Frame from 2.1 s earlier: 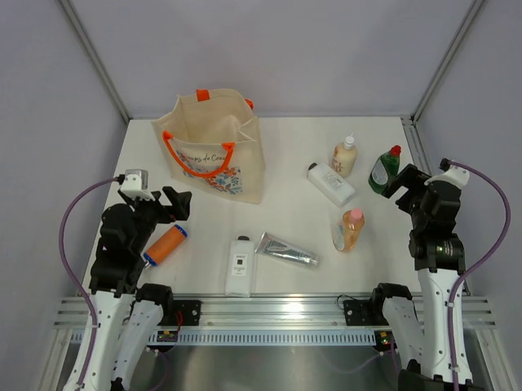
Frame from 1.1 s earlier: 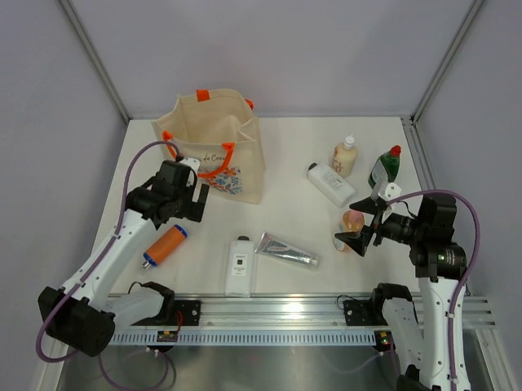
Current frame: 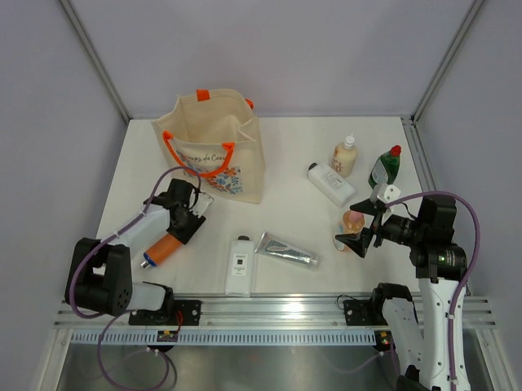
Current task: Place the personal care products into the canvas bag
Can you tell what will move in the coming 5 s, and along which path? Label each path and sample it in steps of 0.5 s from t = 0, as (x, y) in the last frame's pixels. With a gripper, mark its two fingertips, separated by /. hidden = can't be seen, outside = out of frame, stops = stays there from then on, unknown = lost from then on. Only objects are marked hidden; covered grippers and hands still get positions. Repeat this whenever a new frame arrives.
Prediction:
orange bottle with blue ends: (165, 245) (171, 218) (196, 152) (207, 105) (214, 123) hidden hidden hidden hidden hidden hidden
peach bottle with pink cap: (348, 231) (348, 231) (348, 231) (348, 231) (348, 231) (348, 231) (348, 231) (348, 231) (348, 231) (345, 231) (331, 215)
robot's left gripper: (176, 232)/(186, 240) (169, 203)/(186, 208) (177, 138)/(191, 133) (187, 80)/(199, 69) (205, 126)/(216, 118) (211, 126)/(229, 111) (188, 110)/(211, 104) (180, 187)/(202, 188) (187, 204)/(206, 203) (206, 204)/(221, 210) (287, 211)/(295, 234)
robot's right gripper: (336, 235)/(350, 207) (337, 234)/(351, 207) (338, 229)/(353, 204) (339, 228)/(354, 204) (340, 226)/(355, 203) (338, 229)/(353, 205) (363, 213)/(391, 198) (357, 230)/(378, 214) (341, 228)/(362, 214) (341, 224)/(354, 215) (330, 211)/(337, 198)

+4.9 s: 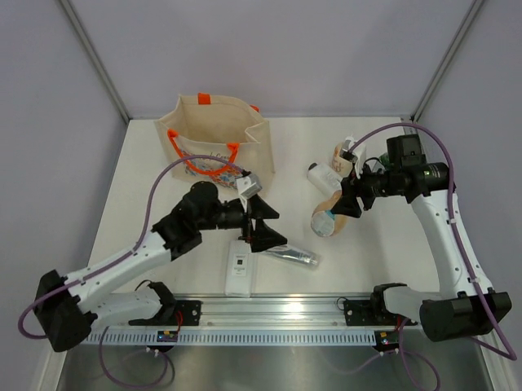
peach bottle with pink cap: (330, 214) (334, 222) (331, 222) (310, 217) (261, 175) (210, 107) (218, 137) (221, 147) stops
robot's left gripper: (279, 216)/(287, 239) (323, 206)/(326, 229) (340, 221)/(338, 229) (319, 225)/(319, 235) (265, 168)/(273, 171) (207, 108)/(217, 97) (209, 145)/(222, 130) (207, 116)/(227, 99) (185, 160)/(211, 164) (200, 199)/(219, 211) (232, 210)/(244, 222)
robot's right gripper: (332, 210)/(339, 196) (327, 214)/(331, 200) (323, 209)/(327, 196) (322, 200)/(333, 179) (338, 185)/(355, 168) (338, 195)/(353, 180) (340, 193)/(356, 179) (350, 183)/(372, 174) (382, 175)/(409, 173) (380, 166)/(403, 164) (378, 168)/(387, 165)

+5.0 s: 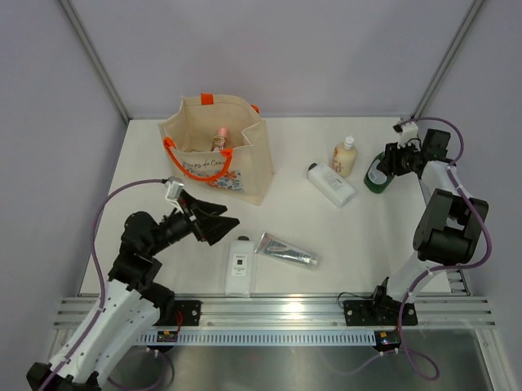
peach bottle with pink cap: (219, 147) (219, 147) (219, 147) (219, 147) (219, 147) hidden (219, 147) hidden (202, 149) stops
green bottle with red cap: (381, 171) (358, 195) (341, 208) (334, 205) (317, 196) (253, 146) (198, 101) (234, 149) (227, 152) stops
robot's left gripper: (227, 207)/(239, 219) (295, 205)/(305, 231) (335, 198)/(337, 223) (337, 206)/(339, 223) (323, 211)/(325, 220) (255, 156)/(262, 161) (199, 112)/(209, 106) (223, 140)/(231, 133) (213, 129)/(234, 111) (202, 144)/(226, 152) (203, 203)/(222, 219)
robot's right gripper: (378, 167)/(388, 164) (366, 187)/(374, 177) (336, 219)/(339, 205) (330, 206)/(333, 193) (326, 204)/(332, 181) (337, 181)/(352, 162) (340, 185)/(354, 169) (342, 184)/(356, 168) (349, 174)/(369, 166) (348, 163)/(369, 152) (337, 161)/(353, 148)

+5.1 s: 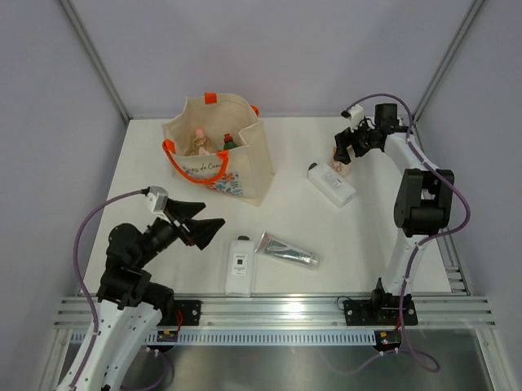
cream pump bottle: (344, 157) (342, 157) (342, 158) (344, 160) (340, 168) (330, 178) (322, 191) (319, 231) (351, 242) (365, 233) (371, 227)
robot's left gripper: (205, 204)/(223, 219) (232, 212)/(246, 222) (245, 210)/(259, 222) (261, 203)/(277, 220) (300, 176)/(316, 200) (318, 178)/(335, 202) (319, 181)/(337, 202) (282, 173)/(300, 189) (276, 192)/(290, 207) (257, 203)/(275, 221) (248, 213)/(265, 229)
robot's right gripper: (334, 159)/(351, 146) (334, 158)/(349, 147) (336, 165)/(351, 156) (339, 167)/(355, 160) (332, 179)/(344, 169) (323, 190)/(333, 182) (320, 193)/(330, 186) (322, 188)/(333, 169) (328, 201)/(342, 183) (358, 236)/(378, 220) (360, 232)/(375, 220)

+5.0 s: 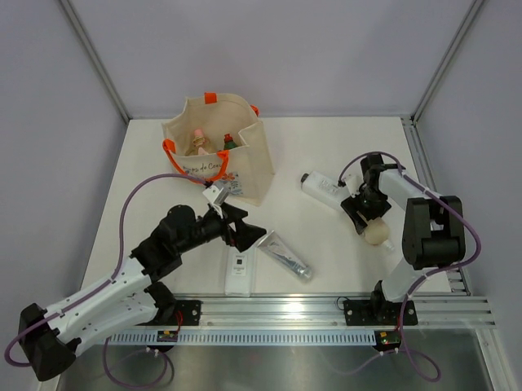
cream pump bottle: (371, 227) (341, 189) (273, 119) (214, 119) (214, 134) hidden hidden hidden hidden hidden hidden
white bottle with black cap: (240, 266) (240, 266) (240, 266) (240, 266) (240, 266) (240, 266) (240, 266) (240, 267) (236, 221) (223, 153) (205, 112)
robot's left gripper: (248, 213)/(265, 229) (247, 207)/(264, 223) (210, 220)/(232, 226) (198, 227)/(220, 228) (205, 236)/(229, 232) (218, 250)/(243, 249) (228, 260)/(256, 264) (239, 258)/(260, 261) (236, 228)/(258, 231) (219, 131)/(237, 122) (193, 112)/(203, 94)
robot's right gripper: (360, 232)/(375, 220) (346, 207)/(361, 195) (248, 109)/(260, 91) (205, 126)/(218, 112) (211, 149)/(224, 129) (219, 136)/(233, 114) (307, 177)/(322, 156) (320, 203)/(335, 183) (327, 203)/(342, 184) (331, 202)/(347, 184) (331, 202)/(347, 185)

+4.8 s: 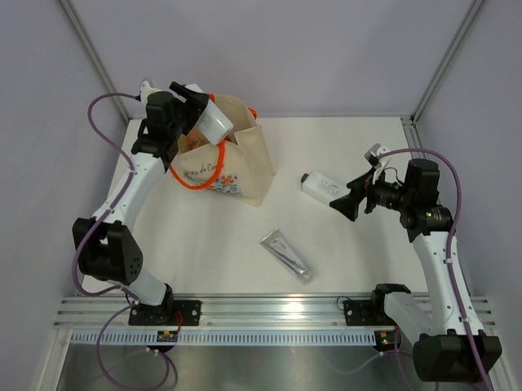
white bottle with black cap: (207, 113) (202, 112) (211, 133) (216, 149) stops
white bottle with black cap: (327, 191) (327, 191) (327, 191) (327, 191) (327, 191) (327, 191) (325, 201) (325, 204) (324, 207) (321, 204) (318, 207)
robot's left gripper: (195, 113)/(206, 96) (189, 112)/(198, 94) (203, 141)/(221, 125) (185, 114)/(212, 105) (175, 174)/(201, 173) (199, 210)/(217, 210) (238, 226)/(252, 222) (281, 210)/(295, 197) (302, 198)/(315, 185) (294, 198)/(312, 188) (308, 197)/(321, 191)
robot's right gripper: (331, 202)/(347, 185) (330, 202)/(346, 185) (331, 202)/(348, 185) (333, 192)/(352, 177) (325, 190)/(340, 174) (325, 202)/(339, 187) (323, 210)/(335, 198) (314, 216)/(325, 205) (314, 218)/(327, 208) (314, 216)/(325, 206) (311, 217)/(321, 207)

